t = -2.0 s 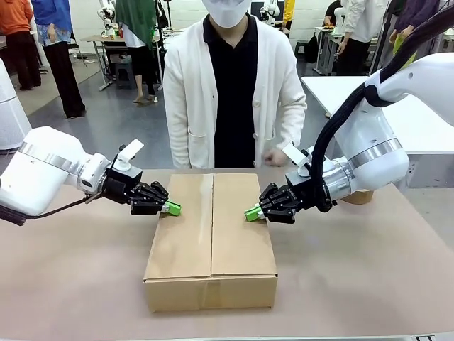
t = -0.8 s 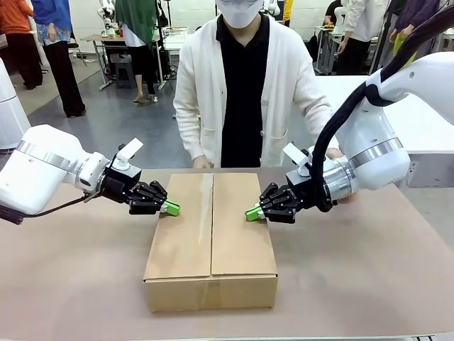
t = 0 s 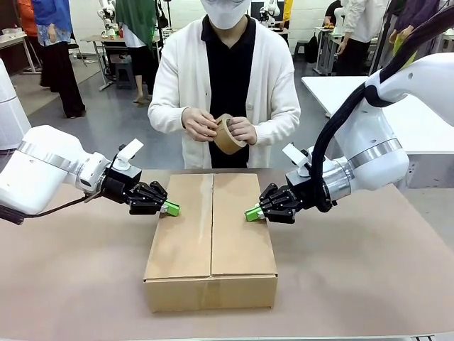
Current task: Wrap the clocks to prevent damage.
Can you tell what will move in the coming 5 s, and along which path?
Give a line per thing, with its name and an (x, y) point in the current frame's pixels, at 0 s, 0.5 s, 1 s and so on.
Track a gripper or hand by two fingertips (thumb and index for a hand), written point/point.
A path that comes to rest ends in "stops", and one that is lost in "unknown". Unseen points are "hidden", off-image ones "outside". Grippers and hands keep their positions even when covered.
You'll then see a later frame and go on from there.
roll of brown packing tape: (230, 134) (218, 140) (212, 154) (215, 163) (212, 180) (210, 188) (210, 192) (210, 187) (212, 172) (206, 156) (206, 154)
hand on the left: (215, 122)/(217, 126) (209, 126)/(210, 133) (206, 139)/(204, 147) (208, 174)/(205, 183) (210, 237)/(206, 248) (210, 269)/(210, 281) (216, 272)/(215, 288) (226, 264)/(220, 287) (236, 261)/(219, 289) stops
hand on the right: (228, 122)/(230, 128) (221, 123)/(223, 132) (211, 131)/(219, 144) (211, 143)/(221, 155) (211, 165)/(222, 178) (210, 173)/(220, 186) (208, 174)/(219, 187) (206, 164)/(217, 178) (207, 154)/(219, 168) (204, 136)/(213, 148) (207, 137)/(214, 147)

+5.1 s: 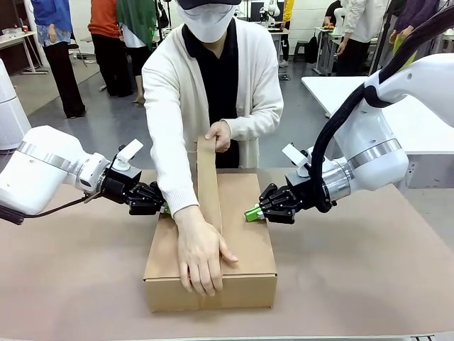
roll of brown packing tape: (206, 153) (211, 167) (212, 175) (230, 169) (253, 163) (290, 172) (328, 180) (358, 188) stops
hand on the left: (237, 259)/(220, 289) (237, 256)/(221, 286) (238, 249)/(222, 279) (228, 211)/(222, 230) (215, 177)/(221, 185) (203, 175)/(205, 184) (190, 174)/(189, 183) (178, 173)/(174, 183) (174, 173)/(169, 183) (178, 169)/(172, 180) (166, 170)/(163, 183)
hand on the right: (207, 137)/(214, 146) (212, 154)/(218, 160) (212, 167)/(220, 170) (228, 157)/(236, 163) (248, 146)/(257, 153) (251, 155)/(258, 164) (254, 165)/(259, 174) (257, 173)/(261, 182) (258, 173)/(262, 183) (262, 169)/(267, 179) (270, 168)/(273, 183)
robot's left gripper: (179, 212)/(179, 212) (179, 212)/(179, 212) (179, 212)/(179, 212) (179, 212)/(179, 212) (179, 212)/(179, 212) (179, 212)/(179, 212) (179, 212)/(179, 212) (179, 212)/(179, 212) (179, 212)/(179, 212) (155, 190)/(155, 190) (90, 147)/(90, 146)
robot's right gripper: (245, 217)/(245, 217) (245, 217)/(245, 217) (245, 217)/(245, 217) (245, 217)/(245, 217) (245, 217)/(245, 217) (245, 217)/(245, 217) (245, 217)/(245, 217) (245, 217)/(245, 217) (245, 217)/(245, 217) (264, 190)/(264, 190) (339, 140)/(339, 140)

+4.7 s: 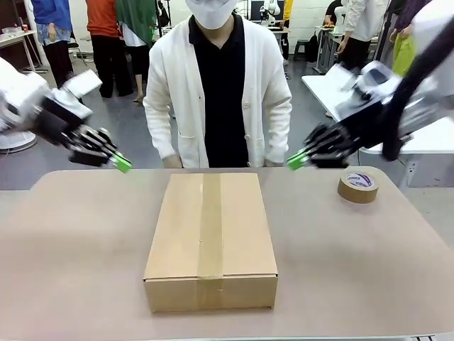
brown cardboard box: (211, 242) (211, 242) (211, 242) (216, 200) (254, 156) (311, 121) (352, 104) (372, 107) (388, 110) (397, 112) (399, 112)
hand on the left: (181, 166)/(175, 178) (157, 173)/(155, 187) (169, 175)/(162, 195) (182, 145)/(170, 164) (212, 117)/(208, 136) (267, 101)/(278, 115) (314, 97)/(335, 106) (349, 98)/(363, 108) (370, 103)/(382, 114) (374, 106)/(390, 117) (373, 107)/(390, 119)
hand on the right: (265, 166)/(271, 177) (273, 170)/(275, 188) (255, 175)/(264, 195) (253, 145)/(264, 162) (268, 116)/(282, 127) (288, 95)/(299, 95) (306, 87)/(314, 82) (327, 87)/(335, 83) (344, 92)/(352, 89) (349, 97)/(358, 92) (350, 98)/(359, 93)
robot's left gripper: (130, 168)/(130, 168) (78, 143)/(78, 143) (84, 147)/(84, 146) (83, 145)/(83, 145) (71, 149)/(82, 136) (66, 152)/(79, 135) (62, 153)/(77, 135) (66, 148)/(77, 132) (66, 150)/(79, 133) (39, 140)/(60, 121) (25, 144)/(44, 125)
robot's right gripper: (290, 166)/(291, 166) (352, 139)/(352, 139) (345, 139)/(345, 139) (345, 138)/(345, 138) (352, 121)/(354, 147) (352, 120)/(355, 146) (355, 125)/(360, 153) (357, 126)/(363, 155) (357, 127)/(364, 156) (390, 111)/(418, 136) (408, 122)/(441, 145)

